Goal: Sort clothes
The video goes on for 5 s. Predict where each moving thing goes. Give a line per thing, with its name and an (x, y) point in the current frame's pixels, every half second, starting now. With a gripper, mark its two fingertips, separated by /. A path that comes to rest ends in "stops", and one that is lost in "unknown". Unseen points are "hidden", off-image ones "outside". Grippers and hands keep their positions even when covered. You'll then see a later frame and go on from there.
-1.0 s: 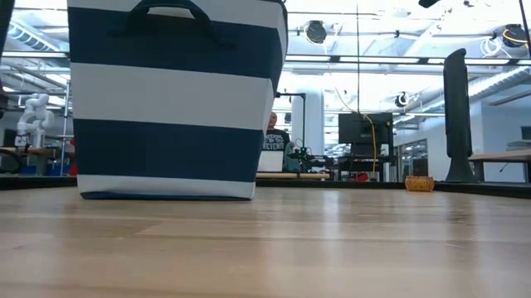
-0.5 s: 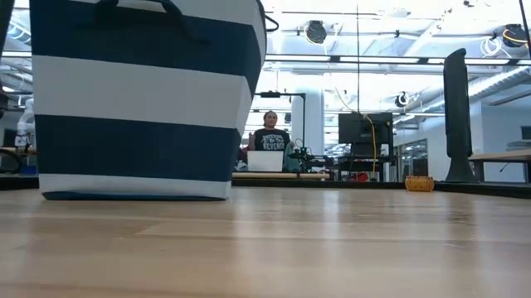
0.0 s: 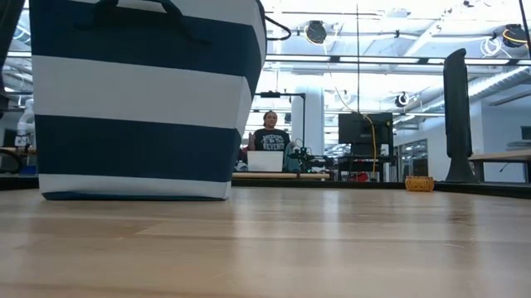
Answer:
navy and white striped fabric bin: (149, 86) (161, 87) (176, 88) (178, 89) (178, 89) (178, 89) (178, 89) (178, 89) (178, 89) (178, 89) (187, 89)

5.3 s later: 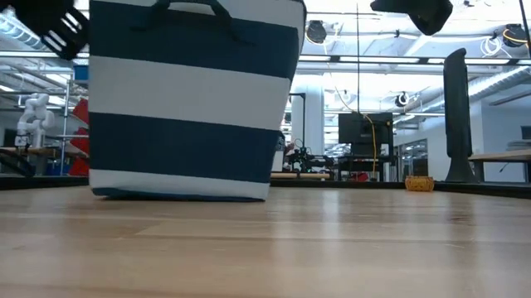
navy and white striped fabric bin: (193, 89) (209, 96) (205, 101) (202, 102) stops
left gripper: (113, 47)/(118, 35) (140, 51)/(137, 40) (136, 28)/(128, 13) (126, 39)/(116, 23) (128, 50)/(119, 37) (126, 65)/(120, 56) (122, 72)/(117, 63) stops
right gripper: (371, 7)/(377, 0) (366, 11)/(372, 0) (377, 41)/(382, 15) (380, 65)/(381, 40) (386, 82)/(388, 60) (393, 109)/(394, 91) (405, 136)/(406, 130) (407, 141)/(408, 138) stops

